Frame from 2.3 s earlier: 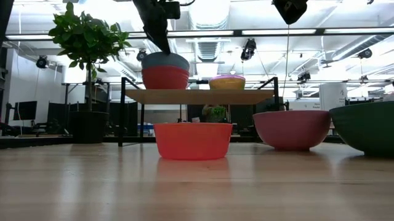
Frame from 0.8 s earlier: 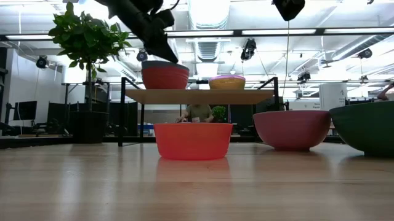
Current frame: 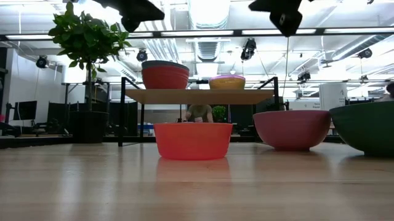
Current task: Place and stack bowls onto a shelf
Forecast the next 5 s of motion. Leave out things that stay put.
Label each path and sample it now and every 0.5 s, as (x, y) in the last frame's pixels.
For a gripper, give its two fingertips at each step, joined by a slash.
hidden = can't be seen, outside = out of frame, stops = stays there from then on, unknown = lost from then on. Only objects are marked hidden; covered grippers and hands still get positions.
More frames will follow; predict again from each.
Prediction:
robot's left gripper: (164, 18)/(164, 17) (153, 33)/(153, 33) (153, 56)/(153, 56) (152, 63)/(152, 63) (152, 63)/(152, 63) (160, 31)/(160, 31) (148, 12)/(148, 12) (154, 22)/(154, 22) outside stops
robot's right gripper: outside/(248, 4) outside/(236, 0) outside/(236, 0) outside/(236, 0) outside (247, 17)/(248, 27) (301, 52)/(303, 61) (253, 84)/(251, 88) (196, 101)/(193, 102) (199, 149)/(196, 145) (192, 109)/(192, 109)

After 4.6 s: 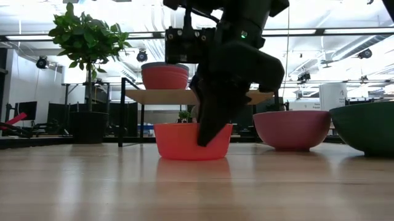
translucent red-orange bowl: (193, 141) (191, 141) (191, 141) (191, 141) (198, 141) (204, 119) (216, 56) (229, 42) (229, 59) (228, 64) (228, 65)
robot's right gripper: (198, 148)/(196, 146) (193, 85)/(193, 85) (197, 30)/(196, 31) (197, 123)/(196, 123) (203, 163)/(202, 159) (201, 151)/(201, 151) (214, 53)/(214, 53) (223, 37)/(223, 37) (224, 64)/(224, 64) (224, 65)/(224, 65) (220, 63)/(220, 63)

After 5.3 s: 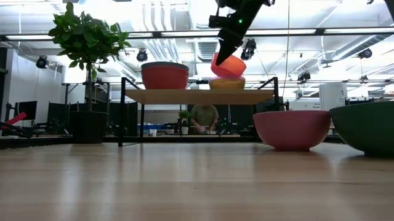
translucent red-orange bowl: (228, 66) (228, 69) (228, 72) (228, 72) (228, 73) (228, 77) (228, 80) stops
robot's left gripper: outside outside outside outside outside outside outside outside (24, 53)/(24, 53) outside (19, 61)/(19, 61)
robot's right gripper: (218, 62)/(218, 61) (218, 62)/(218, 61) (217, 62)/(219, 61) (201, 44)/(202, 44) (201, 61)/(201, 61) (201, 64)/(201, 64) (208, 36)/(208, 36) (234, 13)/(234, 13) outside (259, 20)/(259, 20) (273, 52)/(269, 58)

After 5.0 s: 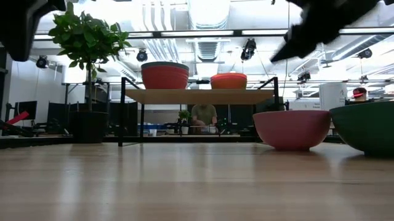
pink bowl: (292, 130) (292, 130) (292, 130) (292, 130) (292, 130) (292, 130) (292, 130) (292, 130) (274, 124) (236, 97) (220, 65)
robot's left gripper: (19, 61)/(19, 61) (60, 60)/(60, 60) (68, 78)/(68, 78) (145, 21)/(145, 21) (127, 11)/(127, 11) (129, 4)/(129, 4) (132, 13)/(132, 13) (134, 9)/(134, 9) (137, 1)/outside outside (189, 33)/(177, 30)
robot's right gripper: (273, 52)/(269, 58) (281, 81)/(277, 82) (274, 82)/(272, 83) (278, 79)/(278, 79) (283, 100)/(283, 99) (281, 109)/(282, 107) (275, 108)/(276, 106) (276, 123)/(277, 120) (263, 120)/(263, 119) (236, 68)/(236, 68) (240, 31)/(239, 31)

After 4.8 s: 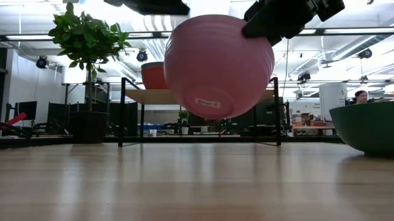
pink bowl: (219, 67) (220, 62) (207, 68) (185, 58) (177, 37) (167, 45) (167, 51) (164, 57) stops
robot's left gripper: (186, 9)/(177, 1) (188, 46)/(177, 45) (179, 47)/(178, 47) (174, 37)/(174, 37) outside (171, 30)/(171, 30) (171, 40)/(171, 40) (169, 42)/(169, 42) (169, 40)/(170, 39) (173, 27)/(173, 26) (175, 38)/(175, 38)
robot's right gripper: (236, 35)/(236, 35) (244, 27)/(244, 27) (237, 34)/(235, 35) outside/(226, 20) outside outside outside outside outside/(267, 5) outside/(264, 6) outside/(262, 8)

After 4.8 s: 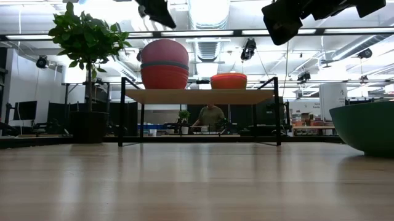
pink bowl: (164, 57) (164, 59) (164, 67) stops
robot's left gripper: (174, 25)/(175, 24) (173, 49)/(174, 49) (174, 59)/(174, 59) (183, 46)/(183, 46) (184, 56)/(184, 56) (186, 43)/(186, 43) (172, 18)/(172, 18) (66, 40)/(66, 40) outside outside outside
robot's right gripper: outside/(262, 8) outside/(262, 9) outside/(260, 11) outside/(260, 11) outside/(261, 13) outside/(259, 16) (270, 37)/(264, 54) (267, 40)/(261, 55) (268, 40)/(262, 55) (270, 39)/(263, 55) (274, 37)/(265, 53)

